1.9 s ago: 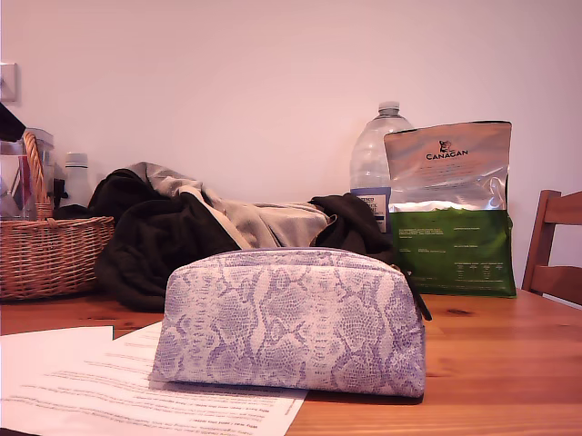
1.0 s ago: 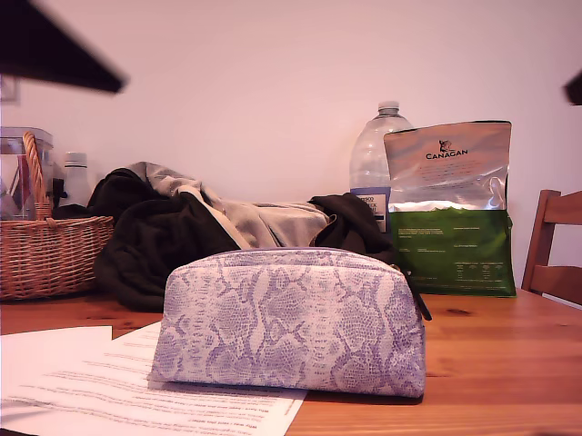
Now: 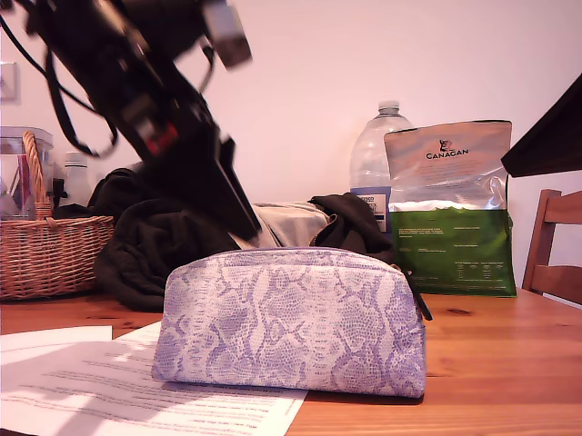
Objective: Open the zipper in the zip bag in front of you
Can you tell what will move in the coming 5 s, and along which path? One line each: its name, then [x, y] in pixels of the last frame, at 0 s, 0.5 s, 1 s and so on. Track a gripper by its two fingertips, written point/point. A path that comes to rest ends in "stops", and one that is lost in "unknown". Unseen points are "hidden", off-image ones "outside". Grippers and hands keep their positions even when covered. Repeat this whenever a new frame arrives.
purple snakeskin zip pouch: [291, 323] [291, 325] [291, 325] [292, 324] [292, 321] [288, 320] [282, 319] [279, 318] [276, 318] [266, 306] [291, 315]
robot's left gripper: [256, 234]/[253, 239] [259, 289]/[257, 299] [260, 295]/[257, 305] [262, 293]/[260, 303] [264, 292]/[261, 302] [263, 292]/[261, 302] [264, 292]/[261, 302] [264, 292]/[261, 302] [264, 292]/[262, 302] [265, 292]/[263, 302] [288, 300]/[287, 303]
robot's right gripper: [500, 168]/[501, 168] [487, 224]/[494, 229] [463, 278]/[482, 306] [452, 285]/[469, 321] [421, 298]/[435, 333] [401, 274]/[413, 309] [397, 258]/[407, 291] [401, 271]/[401, 273] [389, 237]/[389, 239] [351, 194]/[351, 195] [307, 186]/[307, 187]

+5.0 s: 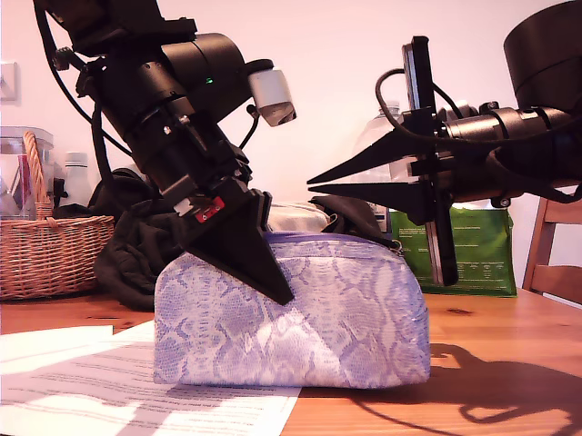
purple snakeskin zip pouch: [291, 315] [289, 315] [287, 314] [286, 314] [285, 311] [290, 301] [291, 262] [303, 227] [305, 203] [301, 190] [293, 189]
printed paper sheet: [154, 383] [150, 380] [147, 378] [145, 377] [145, 371] stops
robot's left gripper: [288, 300]/[287, 303] [284, 303]/[284, 303] [280, 305]/[280, 305] [279, 305]/[279, 306] [279, 301]/[279, 302] [289, 297]/[289, 297] [289, 242]/[289, 243] [300, 227]/[300, 228] [304, 177]/[304, 178] [303, 178]/[303, 179] [283, 188]/[282, 188]
robot's right gripper: [307, 186]/[307, 187] [295, 117]/[297, 139] [325, 214]/[332, 227] [405, 167]/[406, 167] [389, 163]/[389, 163] [381, 189]/[378, 185] [370, 173]/[377, 183] [376, 153]/[386, 172] [383, 152]/[393, 170] [387, 156]/[398, 175] [395, 158]/[408, 181]

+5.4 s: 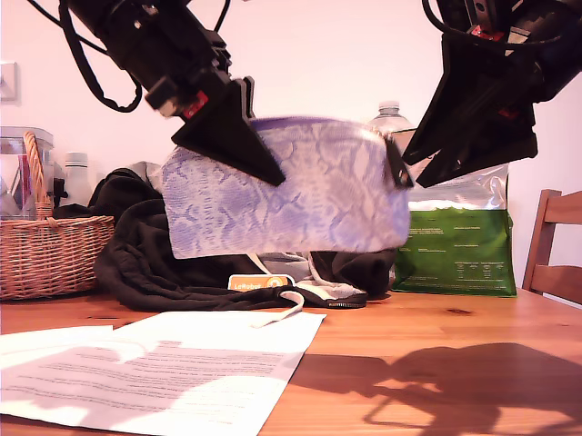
purple snakeskin zip pouch: [286, 189] [296, 175] [291, 175] [282, 182] [257, 190] [249, 167] [249, 147] [248, 149] [242, 160] [237, 171] [237, 176]
robot's left gripper: [284, 181]/[284, 181] [294, 167]/[294, 167] [289, 167]/[289, 167] [283, 169]/[283, 169] [250, 191]/[251, 191] [253, 140]/[253, 139] [257, 132]/[257, 131] [258, 128]/[258, 127] [238, 158]/[238, 157] [234, 167]/[235, 166] [240, 167]/[241, 166]
robot's right gripper: [404, 165]/[415, 184] [389, 152]/[404, 180] [381, 149]/[395, 180] [387, 161]/[403, 189] [394, 165]/[410, 173] [364, 117]/[379, 110] [349, 102]/[362, 94] [348, 95]/[349, 95] [343, 86]/[343, 86] [316, 63]/[317, 62] [280, 45]/[280, 44]

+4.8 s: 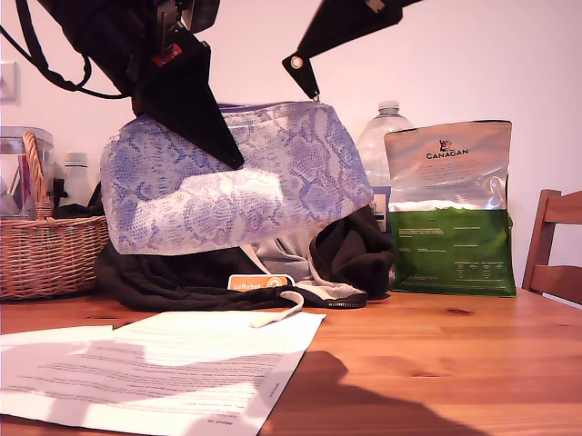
purple snakeskin zip pouch: [234, 177] [240, 175] [266, 169] [271, 169] [272, 171] [269, 174] [280, 164] [283, 155] [289, 152] [296, 148] [306, 142]
robot's left gripper: [240, 167]/[241, 167] [241, 167]/[241, 166] [265, 165]/[266, 165] [275, 163]/[275, 162] [268, 170]/[269, 170] [262, 173]/[263, 173] [276, 162]/[276, 162] [279, 148]/[279, 148] [281, 149]/[281, 149] [258, 117]/[261, 119] [242, 9]/[246, 2]
robot's right gripper: [295, 51]/[295, 50] [268, 39]/[268, 39] [246, 29]/[246, 28] outside [241, 35]/[248, 29] outside [336, 71]/[348, 69] [326, 89]/[339, 80] [337, 92]/[343, 87] [332, 88]/[336, 88] [347, 93]/[351, 93]

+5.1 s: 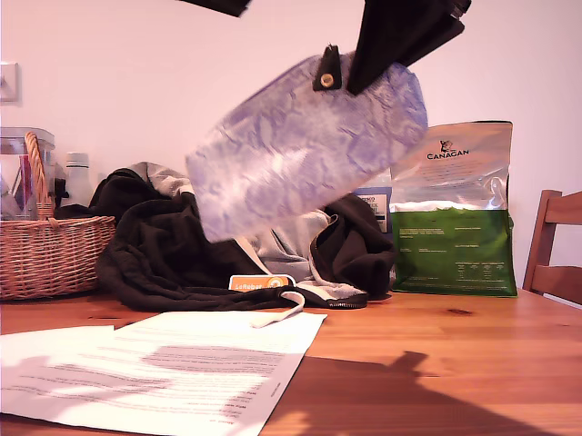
purple snakeskin zip pouch: [307, 142] [289, 129] [275, 119] [264, 112] [256, 106] [258, 108] [275, 123] [291, 137] [303, 146] [317, 135] [333, 110]
robot's left gripper: [245, 11]/[248, 7] [229, 89]/[229, 89] [259, 50]/[269, 25] [272, 70]/[285, 40] [274, 64]/[286, 33] [281, 43]/[287, 23] [285, 33]/[286, 31] [284, 61]/[285, 59] [261, 89]/[261, 87] [233, 131]/[234, 129] [205, 158]/[206, 157]
robot's right gripper: [345, 91]/[349, 92] [330, 78]/[334, 79] [321, 71]/[325, 73] [312, 65]/[316, 67] [304, 58]/[308, 60] [289, 51]/[294, 53] [314, 71]/[318, 72] [335, 81]/[337, 79] [337, 87]/[337, 84] [351, 87]/[352, 85] [375, 60]/[377, 60]

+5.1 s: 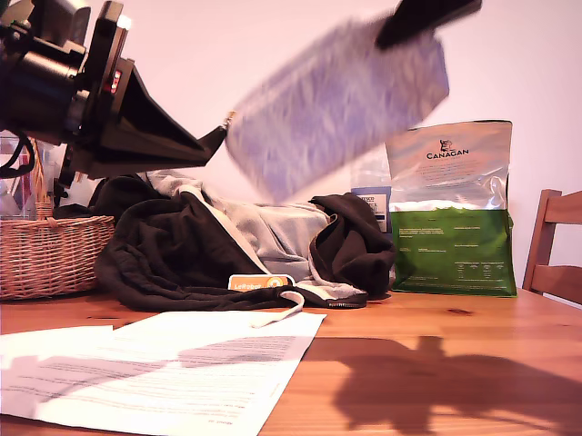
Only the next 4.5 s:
purple snakeskin zip pouch: [336, 104] [335, 74] [323, 121] [312, 167] [311, 202] [318, 274] [331, 303] [345, 316] [350, 321] [350, 321]
printed paper sheet: [145, 370] [145, 370] [145, 370] [145, 370] [145, 370] [137, 368] stops
robot's left gripper: [203, 163]/[204, 161] [200, 167]/[201, 165] [179, 101]/[182, 95] [137, 96]/[137, 96] [136, 98]/[136, 97] [137, 97]/[138, 96] [144, 89]/[145, 88] [144, 89]/[144, 89] [98, 86]/[98, 86] [10, 96]/[10, 96]
robot's right gripper: [380, 41]/[381, 41] [380, 8]/[382, 10] [380, 18]/[381, 20] [351, 92]/[353, 93] [366, 156]/[369, 157] [356, 221]/[370, 222] [350, 253]/[378, 252] [360, 95]/[385, 108] [455, 73]/[456, 73] outside

